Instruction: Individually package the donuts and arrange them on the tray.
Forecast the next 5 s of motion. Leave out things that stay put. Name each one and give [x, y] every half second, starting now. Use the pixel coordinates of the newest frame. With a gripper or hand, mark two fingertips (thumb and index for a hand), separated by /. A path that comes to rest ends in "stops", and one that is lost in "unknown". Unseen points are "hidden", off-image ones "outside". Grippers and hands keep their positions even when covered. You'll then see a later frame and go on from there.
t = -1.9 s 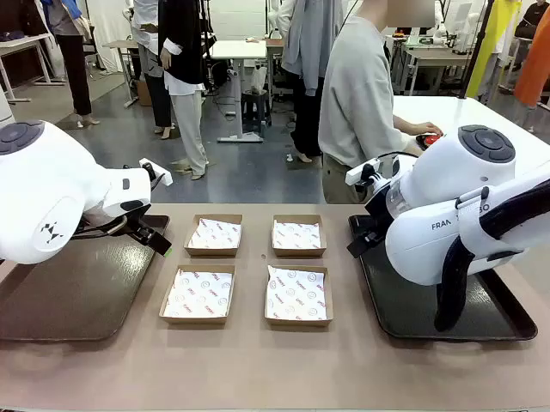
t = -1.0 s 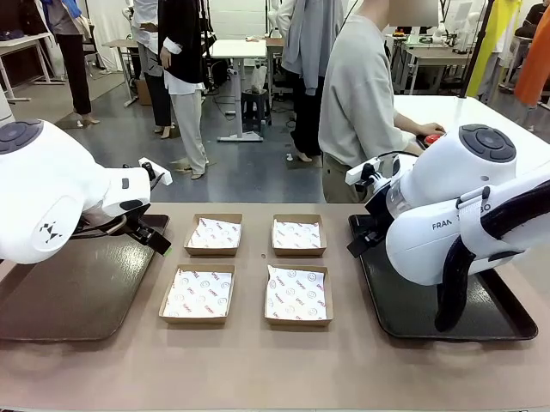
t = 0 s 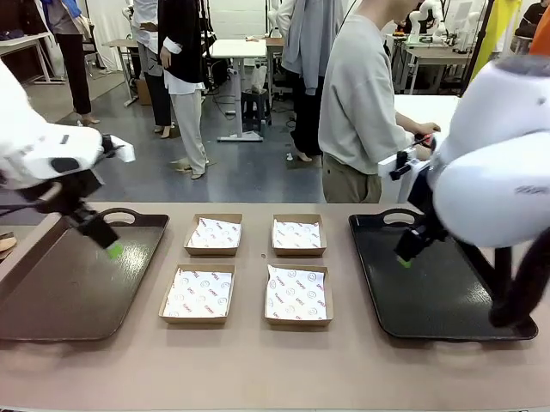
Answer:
yellow frosted donut: hidden hidden [419, 140] [384, 139] [343, 135] [299, 129] [266, 128] [247, 134] [240, 144] [230, 151] [229, 153]
dark donut with pink and white sprinkles: hidden hidden hidden [403, 149] [358, 144] [303, 138] [260, 138] [238, 145] [232, 159] [225, 167] [224, 170]
red glazed donut: [435, 139] [435, 134] [429, 132] [411, 135] [375, 134] [335, 132] [303, 133] [285, 138] [283, 147] [275, 154] [275, 155]
chocolate donut with nut topping: hidden hidden hidden [434, 146] [391, 144] [337, 141] [297, 143] [277, 151] [276, 163] [271, 171] [272, 173]
small black serving tray: [443, 146] [445, 143] [438, 144] [417, 148] [372, 147] [320, 144] [281, 144] [261, 151] [257, 161] [250, 169] [250, 171]
hand on the left: [430, 151]/[431, 158] [433, 147]/[435, 154] [418, 146]/[417, 152] [375, 148]/[370, 153] [326, 141]/[320, 147] [276, 132]/[269, 138] [238, 130]/[231, 135] [217, 137]/[210, 140] [206, 150]/[199, 153] [194, 158]/[187, 161] [192, 161]/[185, 164]
hand on the right: [429, 133]/[441, 131] [437, 128]/[449, 128] [442, 128]/[454, 129] [443, 136]/[453, 137] [409, 140]/[417, 142] [365, 141]/[373, 146] [332, 145]/[339, 151] [315, 152]/[322, 156] [317, 161]/[324, 165] [312, 167]/[320, 170] [312, 169]/[320, 172]
robot's left gripper: [120, 252]/[94, 230] [82, 262]/[56, 239] [100, 251]/[79, 242] [46, 184]/[69, 218] outside/[11, 192] outside outside stops
robot's right gripper: [437, 238]/[405, 261] [465, 238]/[429, 262] [440, 251]/[410, 261] [477, 251]/[494, 230] outside outside outside outside stops

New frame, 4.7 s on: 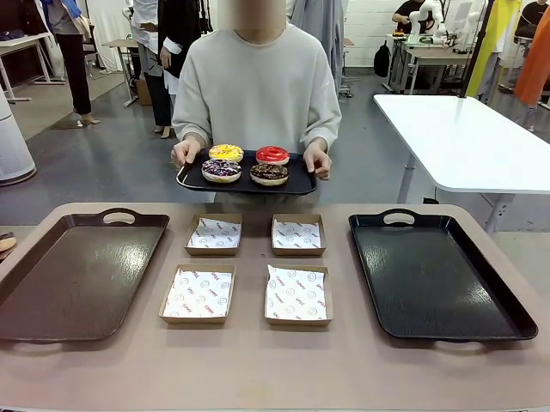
yellow frosted donut: [226, 154] [230, 152] [235, 151] [239, 149] [241, 147] [244, 145] stops
dark donut with pink and white sprinkles: [222, 171] [226, 169] [231, 167] [235, 166] [239, 163] [242, 161] [242, 159] stops
red glazed donut: [272, 156] [276, 155] [280, 153] [284, 151] [286, 149] [287, 146] stops
chocolate donut with nut topping: [269, 174] [273, 173] [278, 171] [282, 169] [284, 166] [286, 163] [285, 161] stops
small black serving tray: [247, 172] [252, 170] [257, 169] [261, 167] [264, 164] [267, 161] [267, 160] stops
hand on the left: [189, 161]/[182, 165] [194, 160]/[187, 163] [199, 158]/[192, 162] [205, 157]/[198, 161] [208, 155]/[201, 159] [211, 153]/[205, 157] stops
hand on the right: [310, 170]/[318, 173] [314, 168]/[321, 171] [318, 167]/[325, 169] [321, 165]/[328, 167] [323, 161]/[329, 164] [324, 158]/[330, 161] stops
robot's right gripper: outside outside outside outside outside [445, 189]/[426, 150] [396, 204]/[359, 188] [401, 216]/[361, 206] [399, 217]/[359, 207] [387, 218]/[349, 208] [356, 215]/[320, 212]

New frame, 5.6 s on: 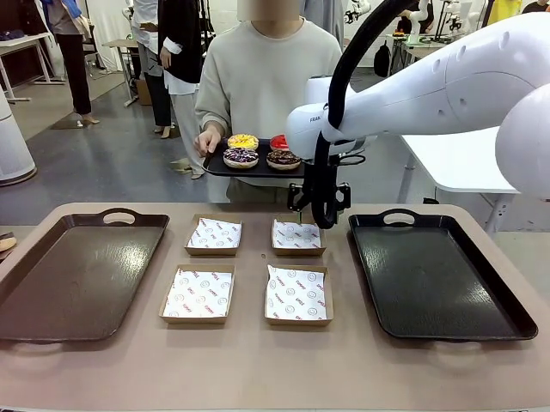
paper-lined cardboard box: [298, 235] [298, 235] [298, 235] [296, 236] [293, 236] [294, 214] [300, 168] stops
yellow frosted donut: [243, 142] [241, 142] [240, 142] [240, 142] [240, 142] [240, 140] [241, 138] [241, 141] [255, 147] [274, 153] [292, 159]
hand on the left: [211, 151]/[205, 155] [209, 152]/[203, 156] [209, 152]/[202, 156] [208, 151]/[202, 155] [208, 151]/[202, 155] [210, 148]/[202, 152] [214, 140]/[202, 148] [249, 139]/[236, 147] [265, 145]/[264, 150] [274, 153]/[288, 153] [284, 161]/[312, 157]
robot's right gripper: [335, 222]/[301, 222] [335, 227]/[302, 228] [323, 232]/[314, 232] [319, 231]/[317, 231] [319, 229]/[318, 229] [318, 203]/[318, 203] [331, 158]/[331, 158] stops

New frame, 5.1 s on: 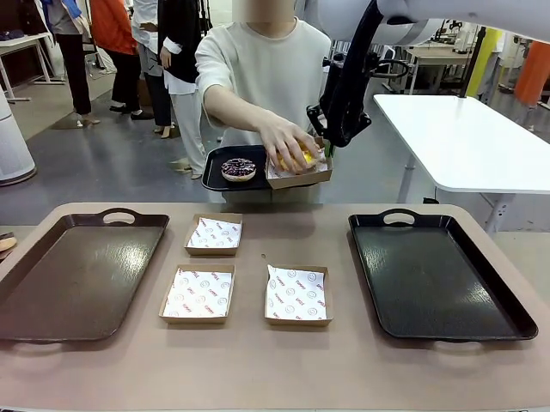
paper-lined cardboard box: [298, 164] [299, 165] [315, 161] [335, 155] [364, 171] [396, 193] [428, 215] [427, 216] [427, 216] [425, 220] [422, 223]
yellow frosted donut: [296, 160] [296, 165] [310, 161] [327, 156] [356, 173] [388, 195] [419, 218] [418, 219] [418, 219] [417, 222] [414, 224]
dark donut with pink and white sprinkles: [239, 169] [238, 168] [231, 169] [223, 170] [229, 168] [238, 164] [247, 161] stops
red glazed donut: hidden [279, 150] [274, 152] [268, 155] [274, 153] [282, 150] [290, 148] stops
chocolate donut with nut topping: hidden [280, 168] [275, 170] [268, 172] [273, 170] [282, 167] [290, 164] stops
small black serving tray: [262, 167] [260, 167] [254, 168] [247, 170] [253, 168] [262, 165] [271, 162] stops
hand on the left: [286, 163]/[317, 158] [248, 124]/[267, 119] [220, 134]/[227, 134] [195, 158]/[190, 162] [197, 160]/[190, 165] [206, 157]/[200, 162] [215, 154]/[209, 159] stops
hand on the right: outside outside outside [305, 167]/[311, 170] [311, 164]/[317, 168] [319, 162]/[325, 164] [327, 159]/[333, 161] stops
robot's left gripper: outside outside outside outside/[1, 242] [63, 153]/[42, 186] [141, 167]/[103, 177] [171, 195]/[133, 194] [201, 207]/[166, 205] [203, 209]/[169, 208] [203, 208]/[169, 206] [201, 217]/[166, 217]
robot's right gripper: [330, 155]/[329, 155] [330, 155]/[329, 155] [330, 155]/[329, 155] [347, 151]/[347, 151] [430, 156]/[430, 156] [448, 192]/[447, 192] [456, 206]/[455, 206] [455, 207]/[454, 207] [455, 207]/[454, 207] [455, 207]/[454, 207] [449, 214]/[448, 214]

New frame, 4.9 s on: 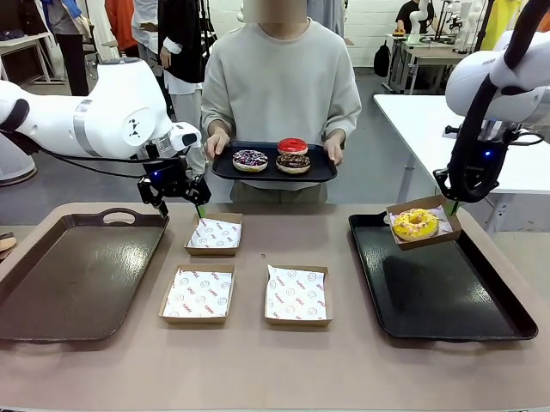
paper-lined cardboard box: [423, 222] [419, 224] [415, 227] [412, 229] [412, 231] [413, 233] stops
paper-lined cardboard box: [214, 235] [214, 235] [214, 235] [214, 235] [214, 235] [214, 235] [214, 235] [214, 235] [213, 234] [210, 217] [212, 181]
yellow frosted donut: [415, 224] [411, 226] [408, 229] [405, 231] [405, 232] stops
robot's left gripper: [201, 213]/[167, 213] [201, 220]/[167, 222] [202, 222]/[169, 224] [202, 226]/[169, 227] [203, 228]/[170, 228] [203, 230]/[171, 229] [201, 231]/[180, 230] [194, 233]/[188, 233] [191, 232]/[191, 232] [187, 210]/[187, 210] [185, 172]/[184, 172]
robot's right gripper: [451, 212]/[450, 212] [443, 216]/[442, 216] [438, 219]/[437, 218] [436, 221]/[435, 221] [435, 226]/[434, 226] [436, 226]/[435, 226] [445, 226]/[429, 224] [450, 226]/[422, 220] [454, 222]/[420, 215] [464, 207]/[440, 186] [523, 192]/[527, 152]

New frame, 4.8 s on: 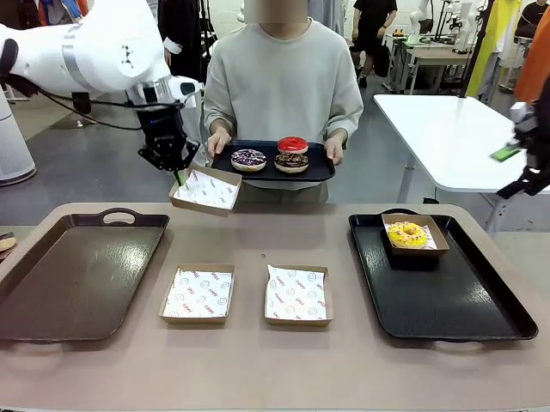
paper-lined cardboard box: [206, 191] [220, 167] [231, 169] [232, 169] [232, 169] [232, 173] [231, 173] [232, 173] [232, 173] [214, 174] [167, 177]
dark donut with pink and white sprinkles: [248, 160] [248, 158] [247, 161] [247, 161] [245, 154] [232, 167] [234, 169] [235, 170] [236, 170] [219, 172] [176, 176]
hand on the left: [217, 152]/[212, 156] [217, 145]/[209, 149] [242, 141]/[253, 132] [239, 156]/[262, 156] [231, 154]/[262, 152] [224, 158]/[254, 157] [236, 148]/[259, 145] [230, 141]/[240, 143] [215, 150]/[209, 156] [211, 153]/[205, 158] [211, 154]/[205, 159]
robot's left gripper: [181, 183]/[181, 183] [193, 161]/[192, 161] [204, 163]/[204, 163] [205, 163]/[205, 163] [205, 163]/[205, 163] [205, 163]/[205, 163] [205, 163]/[205, 163] [205, 163]/[205, 163] [205, 163]/[205, 163] [202, 161]/[201, 161] [147, 157]/[147, 157]
robot's right gripper: [502, 195]/[497, 160] [541, 192]/[548, 151] [544, 208]/[548, 167] [541, 214]/[547, 173] [542, 213]/[547, 172] [542, 213]/[547, 172] [542, 213]/[547, 172] [542, 213]/[547, 172] [542, 213]/[547, 172] [525, 206]/[522, 168] [492, 172]/[469, 137]

